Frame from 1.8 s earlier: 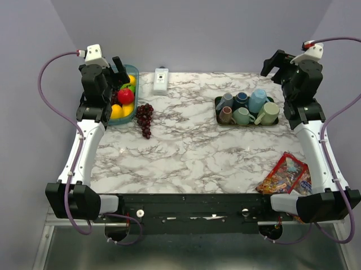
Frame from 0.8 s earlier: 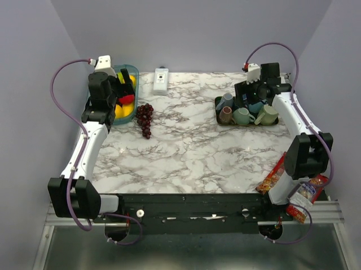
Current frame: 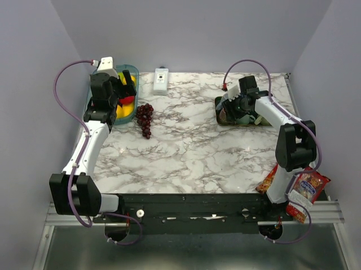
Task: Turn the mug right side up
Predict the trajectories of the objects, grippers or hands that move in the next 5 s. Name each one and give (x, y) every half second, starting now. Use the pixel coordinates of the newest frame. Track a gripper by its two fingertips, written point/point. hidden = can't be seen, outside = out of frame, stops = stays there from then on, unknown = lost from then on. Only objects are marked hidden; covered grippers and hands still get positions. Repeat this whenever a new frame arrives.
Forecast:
brown patterned mug: (226, 115) (225, 115) (225, 115) (225, 115) (224, 94) (214, 66) (204, 57) (200, 59) (200, 60) (202, 62) (195, 60)
robot's left gripper: (114, 84)/(133, 82) (116, 85)/(134, 83) (116, 85)/(135, 82) (116, 85)/(135, 82) (117, 85)/(134, 79) (173, 74)/(183, 79) (197, 77)/(201, 81) (199, 74)/(200, 75) (199, 74)/(199, 75) (199, 76)/(199, 76) (194, 75)/(194, 75)
robot's right gripper: (226, 121)/(234, 116) (227, 122)/(232, 119) (229, 121)/(232, 120) (231, 119)/(231, 119) (230, 102)/(230, 102) (217, 69)/(217, 69) (203, 69)/(203, 69) (199, 71)/(199, 71) (199, 73)/(199, 73) (199, 75)/(199, 75) (195, 83)/(198, 81)

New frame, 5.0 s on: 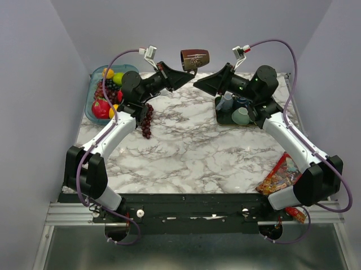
brown patterned mug: (195, 60) (178, 87) (165, 106) (160, 113) hidden (159, 116) stops
robot's left gripper: (194, 75)/(194, 75) (173, 93)/(173, 93) (163, 118)/(163, 118) (158, 122)/(158, 122) (156, 125)/(158, 125) (146, 117)/(163, 120) (148, 101)/(167, 103) (151, 101)/(169, 103) stops
robot's right gripper: (195, 83)/(198, 81) (201, 89)/(214, 91) (204, 101)/(220, 104) (207, 106)/(223, 110) (212, 106)/(229, 110) (226, 103)/(244, 107) (219, 96)/(234, 102) (221, 103)/(233, 109) (220, 103)/(231, 109) (225, 105)/(228, 107) (226, 105)/(228, 105)

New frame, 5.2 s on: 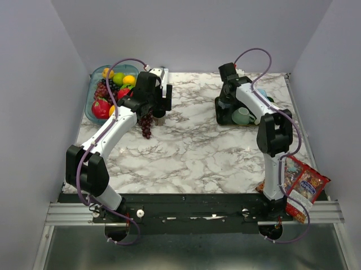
grey-blue patterned mug: (226, 101) (212, 60) (203, 42) (199, 41) (199, 42) (198, 49) (189, 69) (182, 90) (177, 95) (180, 105) (180, 111)
robot's left gripper: (153, 102)/(171, 104) (177, 91)/(191, 94) (193, 59)/(198, 66) (198, 57)/(199, 59) (199, 57)/(199, 57) (196, 64)/(197, 64) (186, 80)/(187, 80) (180, 99)/(182, 99) (176, 103)/(178, 103) (179, 113)/(181, 113) (176, 121)/(178, 122)
robot's right gripper: (224, 101)/(226, 102) (213, 66)/(215, 67) (205, 48)/(206, 47) (202, 53)/(202, 52) (200, 56)/(200, 55) (192, 69)/(198, 69) (208, 79)/(223, 82) (220, 92)/(239, 98) (223, 95)/(242, 102) (225, 101)/(243, 108) (232, 111)/(250, 118)

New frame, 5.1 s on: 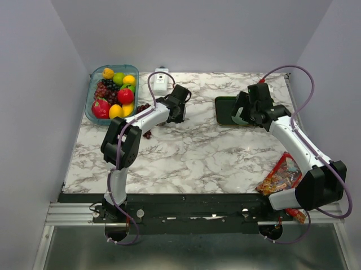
wide teal mug: (241, 116) (241, 116) (241, 116) (241, 116) (240, 116) (238, 115) (237, 115) (235, 113) (233, 108) (229, 89) (223, 50)
robot's left gripper: (177, 121)/(178, 121) (171, 120)/(182, 122) (171, 106)/(187, 109) (172, 99)/(188, 104) (170, 99)/(187, 103) (170, 99)/(187, 103) (170, 99)/(187, 103) (170, 99)/(186, 103) (170, 100)/(186, 104) (179, 97)/(196, 101) (203, 63)/(217, 68)
robot's right gripper: (234, 112)/(253, 120) (240, 118)/(258, 124) (242, 117)/(260, 117) (245, 116)/(254, 113) (240, 119)/(251, 115) (237, 119)/(250, 114) (238, 119)/(247, 115) (241, 117)/(242, 117) (240, 115)/(240, 115) (235, 94)/(235, 94) (226, 62)/(226, 62)

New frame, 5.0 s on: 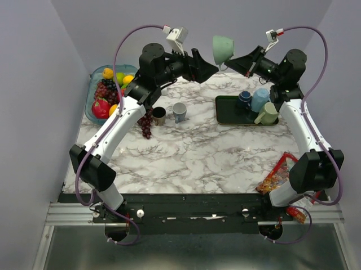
wide teal mug: (223, 50) (226, 43) (230, 41) (228, 43) (222, 52) (207, 81) (204, 108) (201, 115) stops
robot's left gripper: (203, 63)/(217, 68) (219, 61)/(224, 61) (228, 61)/(230, 60) (229, 59)/(229, 59) (220, 67)/(221, 67) (202, 100)/(202, 100) (198, 121)/(198, 121) (196, 127)/(196, 127) (189, 122)/(201, 125) (185, 116)/(202, 120) (187, 106)/(205, 107)
robot's right gripper: (226, 62)/(226, 62) (227, 58)/(227, 58) (229, 57)/(229, 57) (229, 56)/(229, 56) (222, 70)/(224, 70) (233, 83)/(245, 89) (236, 97)/(249, 103) (235, 109)/(248, 116) (237, 113)/(251, 120) (239, 123)/(255, 130) (237, 128)/(253, 134)

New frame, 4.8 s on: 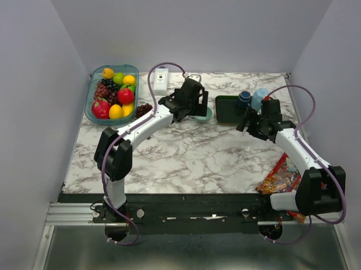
pale yellow-green mug: hidden hidden hidden (268, 114) (268, 114) (268, 114) (268, 114) (269, 114) (269, 114) (267, 108) (257, 91)
robot's left gripper: (186, 109)/(204, 111) (193, 98)/(211, 99) (202, 77)/(220, 81) (181, 74)/(199, 77) (182, 80)/(198, 83) (180, 81)/(196, 84) (175, 84)/(191, 87) (171, 87)/(187, 89) (171, 87)/(187, 89) (174, 88)/(190, 90) (187, 75)/(201, 76)
robot's right gripper: (238, 128)/(253, 134) (237, 127)/(253, 134) (240, 117)/(256, 124) (252, 99)/(267, 107) (257, 108)/(269, 115) (259, 112)/(269, 120) (260, 117)/(267, 124) (263, 116)/(268, 122) (265, 117)/(265, 117) (266, 114)/(266, 114) (256, 96)/(256, 97)

